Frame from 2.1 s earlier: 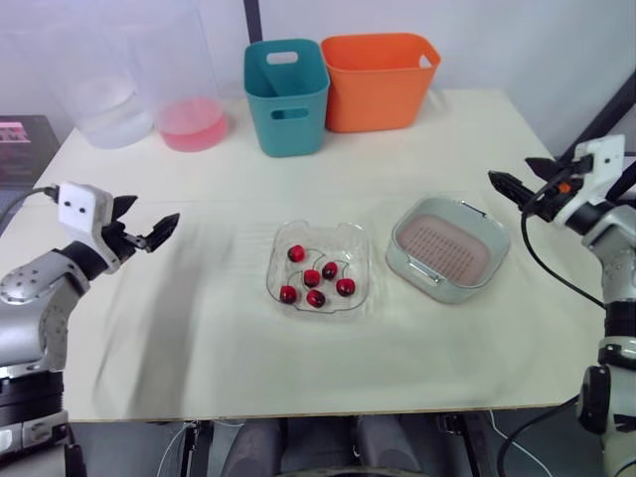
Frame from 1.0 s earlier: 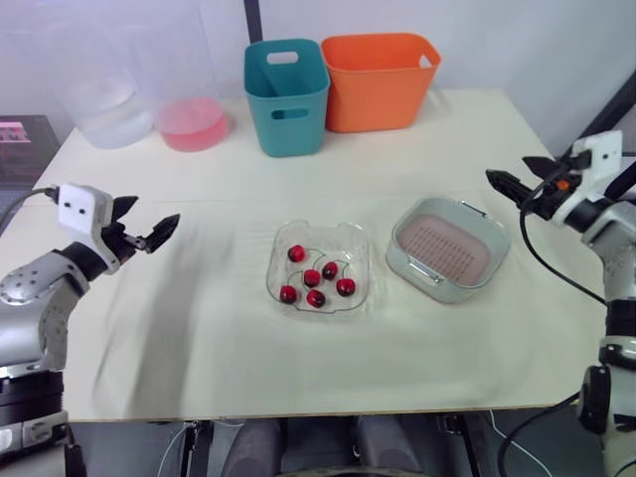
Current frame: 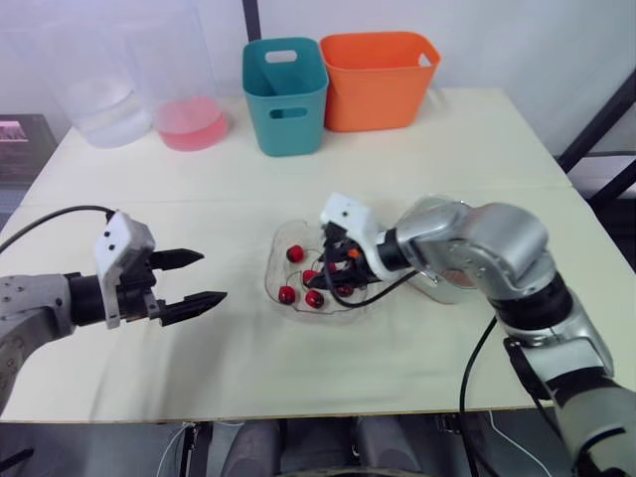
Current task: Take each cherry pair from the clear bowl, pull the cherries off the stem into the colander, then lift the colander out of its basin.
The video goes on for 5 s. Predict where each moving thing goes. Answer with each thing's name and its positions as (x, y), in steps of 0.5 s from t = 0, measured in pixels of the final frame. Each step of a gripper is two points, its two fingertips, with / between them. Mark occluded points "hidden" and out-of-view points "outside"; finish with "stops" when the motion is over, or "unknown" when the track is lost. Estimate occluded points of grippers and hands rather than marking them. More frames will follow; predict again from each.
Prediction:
red cherry: (314, 298) (320, 297) (326, 296) (330, 297) (331, 299) (330, 296) (329, 295) (326, 295) (326, 295) (328, 294) (331, 289)
red cherry: (286, 294) (292, 296) (298, 298) (301, 298) (300, 294) (301, 290) (300, 288) (298, 287) (298, 287) (302, 285) (305, 283)
red cherry: (295, 253) (296, 255) (297, 257) (293, 264) (288, 272) stops
green forked cherry stem: (297, 278) (302, 279) (307, 279) (311, 278) (312, 276) (312, 272) (312, 271) (310, 270) (310, 270) (311, 270) hidden
green forked cherry stem: (315, 256) hidden hidden hidden (305, 264) (305, 261) (305, 260) (303, 260) (301, 260) stops
left gripper: (205, 256)/(228, 293) (209, 253)/(232, 290) (213, 250)/(237, 288) (219, 247)/(243, 285) (224, 246)/(247, 282) (224, 246)/(247, 283) (226, 247)/(249, 284) (231, 248)/(253, 285) (235, 247)/(257, 283) (235, 243)/(259, 280) (236, 240)/(260, 277)
right gripper: (318, 260)/(305, 284) (316, 264)/(312, 288) (315, 268)/(319, 293) (316, 273)/(323, 296) (325, 275)/(328, 294) (330, 269)/(331, 295) (326, 266)/(325, 301) (324, 266)/(325, 302) (324, 271)/(328, 303) (324, 277)/(331, 301) (322, 273)/(326, 299)

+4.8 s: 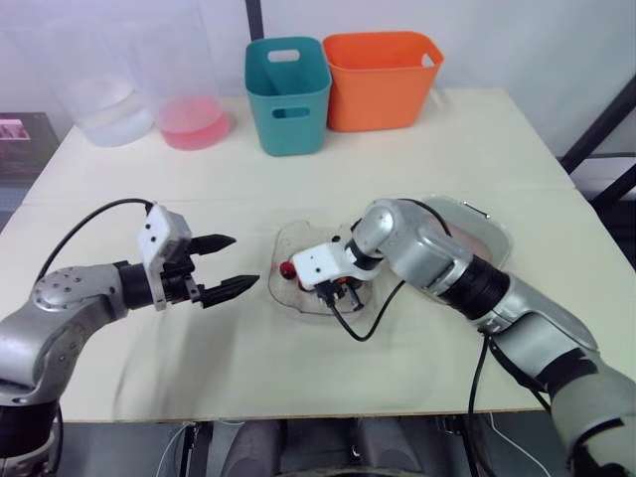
red cherry: (329, 292) (333, 284) (333, 286) (333, 287) (331, 286) (330, 281) (331, 239) (320, 218) stops
red cherry: (305, 283) (306, 283) (306, 284) (306, 285) (303, 286) (300, 283) (298, 233) (284, 213) stops
green forked cherry stem: hidden hidden hidden hidden hidden (310, 263) (312, 214) (299, 190) stops
left gripper: (237, 241)/(260, 277) (235, 240)/(258, 276) (241, 235)/(264, 273) (246, 230)/(269, 269) (248, 228)/(271, 267) (247, 216)/(270, 255) (249, 176)/(270, 213) (286, 147)/(288, 183) (295, 158)/(297, 184) (304, 170)/(307, 185) (313, 181)/(316, 186)
right gripper: (323, 278)/(330, 300) (320, 264)/(320, 297) (319, 269)/(326, 298) (319, 273)/(332, 298) (321, 279)/(329, 294) (325, 274)/(328, 286) (330, 231)/(329, 246) (318, 208)/(317, 225) (318, 205)/(317, 227) (319, 202)/(316, 230) (319, 199)/(316, 233)

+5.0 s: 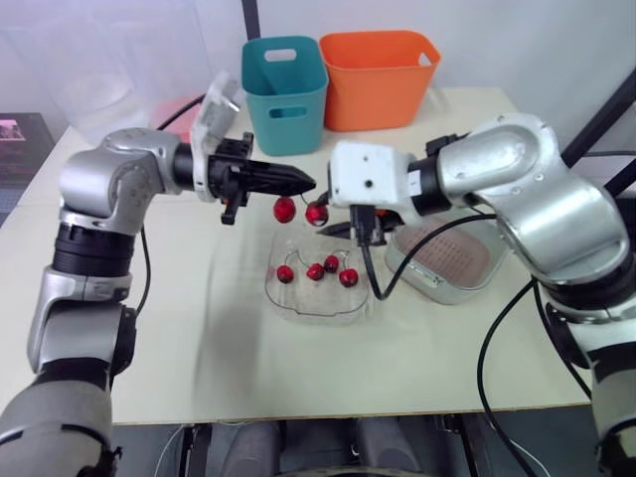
red cherry: (317, 214) (313, 184) (316, 187) (316, 186) (320, 199) (337, 216) (389, 219) (442, 222) (422, 241) (422, 243) (413, 243)
red cherry: (284, 210) (275, 186) (277, 189) (279, 188) (280, 181) (281, 173) (281, 182) (281, 192) (280, 182) (283, 164) (286, 166)
green forked cherry stem: (300, 187) (289, 162) (292, 165) (293, 164) (296, 158) (300, 152) (299, 163) (298, 173) (298, 163) (303, 143) (306, 147)
left gripper: (313, 181)/(316, 186) (302, 150)/(304, 155) (305, 153)/(307, 158) (306, 153)/(308, 157) (308, 144)/(310, 148) (309, 134)/(311, 139) (307, 147)/(310, 152) (306, 161)/(309, 165) (306, 148)/(308, 152) (311, 122)/(313, 127) (314, 127)/(316, 132)
right gripper: (319, 199)/(316, 233) (338, 171)/(323, 218) (322, 168)/(304, 204) (317, 174)/(303, 196) (319, 190)/(308, 206) (335, 208)/(325, 223) (387, 211)/(377, 224) (440, 215)/(429, 226) (413, 160)/(390, 185) (300, 166)/(281, 189) (288, 160)/(264, 181)

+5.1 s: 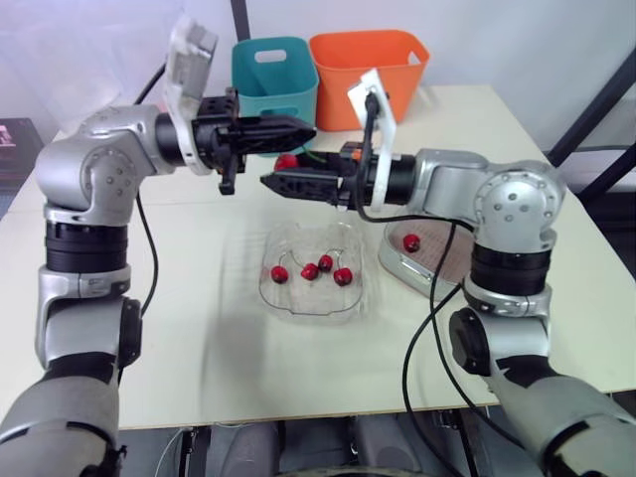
red cherry: (286, 166) (284, 168) (296, 182) (341, 207) (450, 207) (451, 224) hidden hidden hidden hidden hidden
green forked cherry stem: (306, 148) (302, 149) (302, 152) (304, 150) (297, 165) (294, 162) (260, 194) (207, 250) (197, 262) (195, 264) (192, 265)
left gripper: (314, 128)/(316, 133) (313, 130)/(315, 135) (311, 132)/(313, 137) (311, 127)/(313, 132) (307, 146)/(309, 150) (301, 143)/(303, 147) (266, 174)/(269, 177) (212, 228)/(216, 230) (188, 204)/(202, 222) (195, 199)/(211, 237) (222, 234)/(229, 283)
right gripper: (285, 159)/(260, 179) (281, 162)/(268, 172) (293, 176)/(281, 187) (338, 201)/(327, 212) (446, 196)/(433, 207) (448, 184)/(428, 201) (391, 197)/(370, 222) (293, 227)/(277, 261) (312, 228)/(298, 260) (333, 234)/(321, 262) (316, 251)/(310, 274)

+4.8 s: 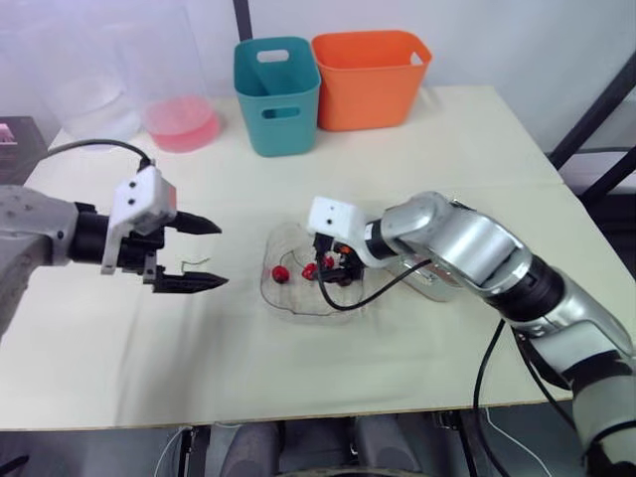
red cherry: (310, 271) (309, 269) (309, 271) (310, 272) (310, 271) (316, 239) (315, 191) (312, 163) (311, 167) (309, 164) (307, 165)
red cherry: (280, 274) (280, 273) (281, 276) (281, 280) (281, 279) (282, 243) (276, 198) (271, 173) (269, 177) (267, 174) (262, 173)
green forked cherry stem: (291, 256) (288, 254) (289, 257) (289, 259) (289, 259) (294, 219) (289, 168) (284, 140) (282, 145) (279, 142) (275, 143)
left gripper: (222, 232)/(229, 280) (223, 237)/(230, 286) (227, 237)/(235, 284) (231, 236)/(239, 283) (237, 227)/(248, 273) (228, 196)/(242, 238) (255, 146)/(266, 177) (284, 118)/(292, 138) (299, 128)/(303, 139) (299, 129)/(302, 133) (296, 130)/(298, 135)
right gripper: (320, 248)/(312, 275) (309, 254)/(306, 272) (305, 258)/(302, 283) (301, 261)/(299, 293) (305, 263)/(304, 281) (314, 232)/(310, 245) (308, 181)/(304, 197) (301, 152)/(297, 170) (300, 156)/(297, 174) (312, 149)/(301, 180) (322, 145)/(300, 187)

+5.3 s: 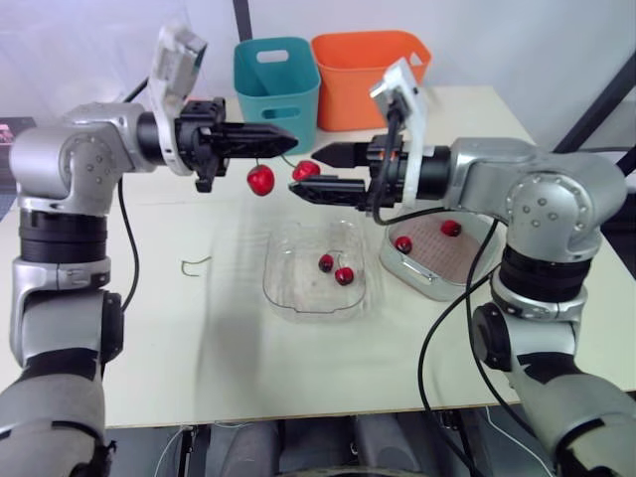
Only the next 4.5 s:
red cherry: (306, 173) (307, 174) (304, 183) (347, 200) (389, 218) (422, 233) (417, 238) hidden hidden hidden
red cherry: (260, 180) (262, 180) (263, 182) (261, 185) (258, 189) (257, 192) (258, 193) (260, 194) (261, 195) (266, 208)
green forked cherry stem: (274, 151) (276, 151) (276, 155) (276, 159) (275, 164) (275, 167) (277, 168) (279, 171) stops
left gripper: (296, 138)/(298, 143) (298, 139)/(300, 143) (299, 140)/(302, 145) (296, 145)/(299, 150) (292, 151)/(295, 155) (290, 155)/(293, 159) (293, 154)/(296, 158) (296, 156)/(298, 161) (298, 159)/(300, 164) (296, 154)/(299, 159)
right gripper: (310, 155)/(288, 187) (302, 163)/(284, 183) (300, 175)/(287, 189) (349, 181)/(333, 198) (399, 188)/(379, 207) (414, 191)/(391, 215) (292, 183)/(267, 218) (262, 184)/(240, 211) (255, 186)/(237, 201) (261, 201)/(245, 215)

